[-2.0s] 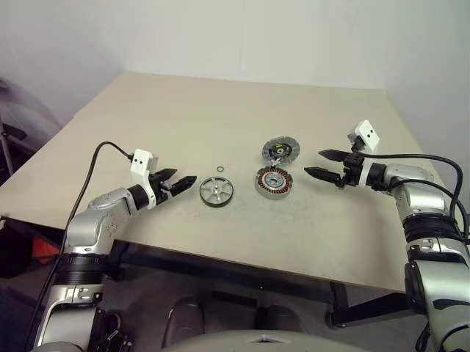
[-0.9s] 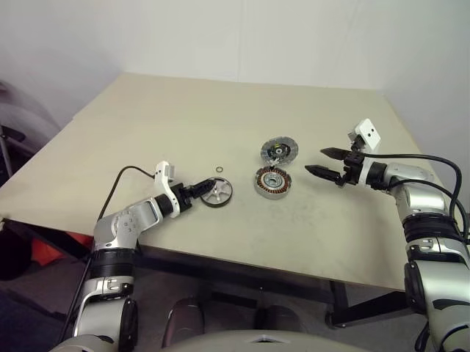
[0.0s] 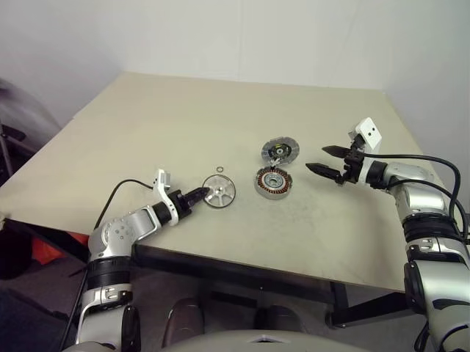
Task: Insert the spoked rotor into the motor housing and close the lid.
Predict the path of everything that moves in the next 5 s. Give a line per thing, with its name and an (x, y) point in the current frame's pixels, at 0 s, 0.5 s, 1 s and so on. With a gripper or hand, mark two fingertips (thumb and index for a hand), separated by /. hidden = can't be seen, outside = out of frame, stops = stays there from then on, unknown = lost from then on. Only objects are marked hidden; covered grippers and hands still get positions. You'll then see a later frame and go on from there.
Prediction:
spoked metal rotor: (218, 191) (172, 164) (164, 166) (164, 166) hidden (167, 166) (169, 165) (172, 165) (176, 164) stops
small dark ring washer: (220, 169) (220, 169) (220, 169) (220, 169) (220, 169) hidden hidden (226, 169) (229, 169) stops
motor housing with copper coils: (274, 183) (274, 183) (274, 183) (274, 183) (275, 183) (276, 183) (278, 184) (280, 185) (284, 186) stops
round grey motor lid: (281, 150) (281, 150) (281, 150) (281, 150) (282, 151) (283, 151) (285, 152) (288, 153) (292, 153) stops
left gripper: (210, 188)/(209, 191) (163, 166)/(162, 169) (156, 167)/(156, 172) (182, 166)/(176, 168) (204, 159)/(191, 158) (224, 165)/(212, 161) (227, 168)/(215, 164) (228, 169)/(217, 164) (234, 171)/(223, 164) (235, 172)/(225, 165) (237, 173)/(227, 165)
right gripper: (305, 164)/(322, 148) (305, 164)/(322, 149) (305, 164)/(321, 147) (302, 163)/(319, 147) (301, 163)/(318, 147) (300, 162)/(317, 146) (300, 160)/(316, 143) (298, 155)/(315, 139) stops
human hand: outside outside outside outside outside outside outside outside (6, 190)/(3, 216) (10, 188)/(7, 214) (15, 188)/(12, 213)

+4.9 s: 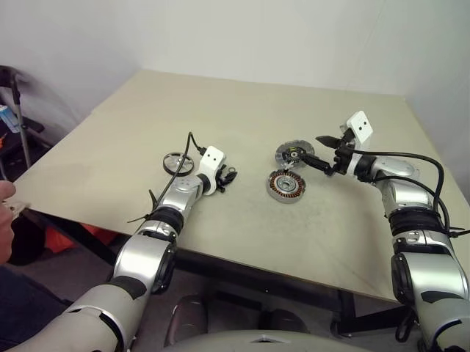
spoked metal rotor: (179, 164) (179, 164) (179, 164) (178, 164) (177, 164) (176, 164) (175, 164) (175, 164) (170, 165) stops
small dark ring washer: (232, 170) (232, 170) (231, 169) hidden hidden hidden hidden (283, 183) (279, 182) (277, 181) hidden
motor housing with copper coils: (286, 186) (287, 187) (287, 187) (287, 187) (287, 186) (286, 186) (285, 186) (283, 186) (279, 185) stops
round grey motor lid: (295, 154) (296, 155) (296, 154) (296, 154) (295, 153) (295, 153) (294, 153) (293, 153) (288, 152) stops
left gripper: (237, 173)/(226, 165) (235, 171)/(230, 167) (242, 172)/(240, 169) (263, 176)/(261, 173) (285, 180)/(282, 177) (280, 179)/(277, 176) (253, 171)/(247, 167) (225, 164)/(217, 159) (218, 162)/(210, 159) (212, 160)/(203, 158) (208, 159)/(199, 156)
right gripper: (298, 154)/(315, 138) (298, 153)/(315, 137) (299, 153)/(317, 137) (304, 153)/(324, 137) (309, 153)/(330, 137) (311, 158)/(330, 143) (309, 171)/(324, 158) (307, 184)/(318, 172) (285, 176)/(290, 171) (276, 174)/(279, 170) (272, 173)/(275, 169)

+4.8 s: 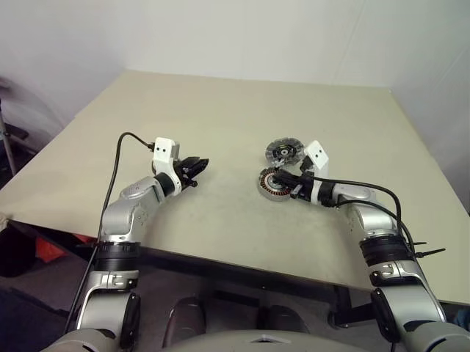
spoked metal rotor: (168, 166) hidden hidden hidden hidden (168, 166) (168, 166) (168, 165) (192, 158) (246, 157) (275, 169)
left gripper: (209, 159)/(200, 157) (206, 158)/(198, 155) (204, 156)/(195, 154) (184, 160)/(178, 160) (158, 164)/(156, 168) (143, 169)/(143, 176) (156, 170)/(155, 176) (164, 167)/(163, 171) (193, 160)/(192, 164) (245, 159)/(243, 162) (274, 171)/(271, 174)
right gripper: (272, 176)/(275, 172) (272, 169)/(275, 166) (272, 163)/(275, 160) (273, 166)/(276, 162) (277, 163)/(280, 160) (281, 160)/(284, 158) (281, 160)/(284, 158) (281, 159)/(284, 157) (288, 153)/(291, 151) (316, 142)/(319, 139) (343, 135)/(346, 132)

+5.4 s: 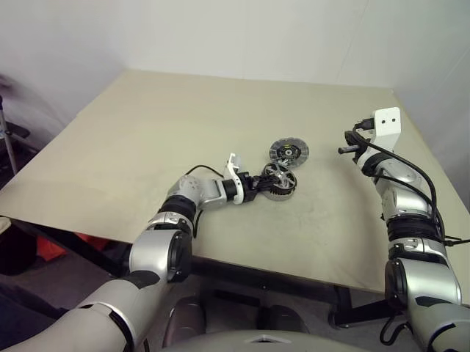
spoked metal rotor: (279, 178) (277, 180) (278, 181) (280, 182) (280, 182) (279, 181) (277, 180) (274, 180) (270, 178) (269, 177) (235, 174)
motor housing with copper coils: (278, 183) (276, 183) (277, 184) (280, 185) (280, 186) (279, 185) (277, 184) (274, 183) (270, 181) (269, 179) (234, 177)
round grey motor lid: (289, 152) (288, 152) (289, 153) (291, 155) (291, 155) (290, 155) (288, 154) (285, 153) (284, 153) (291, 155) (263, 169)
left gripper: (278, 178)/(275, 182) (267, 173)/(260, 186) (238, 169)/(232, 181) (221, 165)/(215, 176) (210, 160)/(205, 171) (203, 157)/(198, 168) (197, 156)/(192, 166) (191, 157)/(186, 167) (194, 158)/(188, 168) (194, 161)/(189, 171) (191, 161)/(186, 172)
right gripper: (346, 134)/(349, 132) (342, 135)/(345, 132) (320, 159)/(322, 157) (289, 177)/(291, 174) (278, 169)/(280, 166) (282, 177)/(285, 165) (288, 197)/(290, 173) (289, 202)/(288, 174) (280, 195)/(281, 169) (274, 193)/(276, 167) (234, 186)/(239, 173)

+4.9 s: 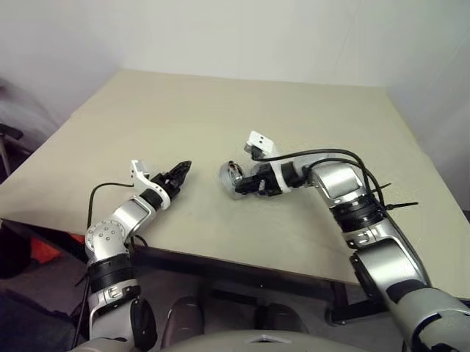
spoked metal rotor: (235, 177) (236, 164) (228, 169) (231, 169) (231, 169) (231, 169) (231, 169) hidden hidden hidden hidden
motor housing with copper coils: (234, 180) (235, 168) (228, 172) (231, 172) (231, 172) (231, 172) (230, 172) (230, 173) stops
round grey motor lid: (263, 169) hidden (257, 158) (258, 163) (256, 163) (253, 160) (233, 165) (230, 171) stops
left gripper: (192, 161)/(187, 172) (189, 162)/(184, 172) (186, 161)/(181, 172) (192, 162)/(187, 172) (191, 161)/(186, 172) (187, 161)/(183, 172) (180, 161)/(174, 171) (178, 161)/(173, 171) (179, 155)/(175, 166) (184, 154)/(180, 163) (182, 153)/(178, 162)
right gripper: (235, 189)/(239, 176) (228, 173)/(238, 163) (216, 177)/(224, 168) (248, 123)/(253, 121) (290, 176)/(294, 174) (256, 161)/(258, 159) (231, 169)/(234, 167) (231, 169)/(234, 167) (224, 166)/(232, 158) (213, 170)/(225, 158) (213, 171)/(228, 157)

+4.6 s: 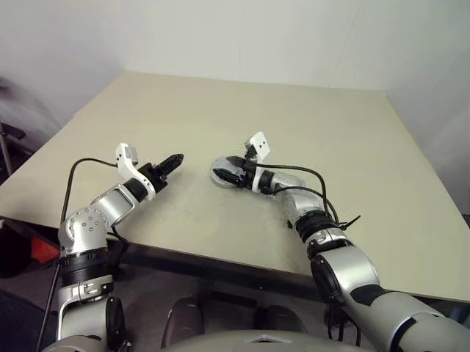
left gripper: (184, 154)/(180, 163) (181, 153)/(178, 162) (179, 153)/(176, 161) (177, 153)/(175, 162) (175, 154)/(173, 162) (175, 155)/(172, 164) (175, 157)/(172, 165) (182, 154)/(179, 163) (217, 150)/(212, 159) (217, 154)/(213, 162) (218, 158)/(214, 165)
right gripper: (212, 169)/(225, 158) (213, 171)/(228, 157) (214, 173)/(231, 156) (214, 174)/(230, 157) (214, 173)/(228, 158) (214, 171)/(229, 157) (213, 170)/(229, 156) (212, 171)/(227, 157) (210, 172)/(225, 157) (215, 168)/(231, 153) (220, 164)/(237, 150)

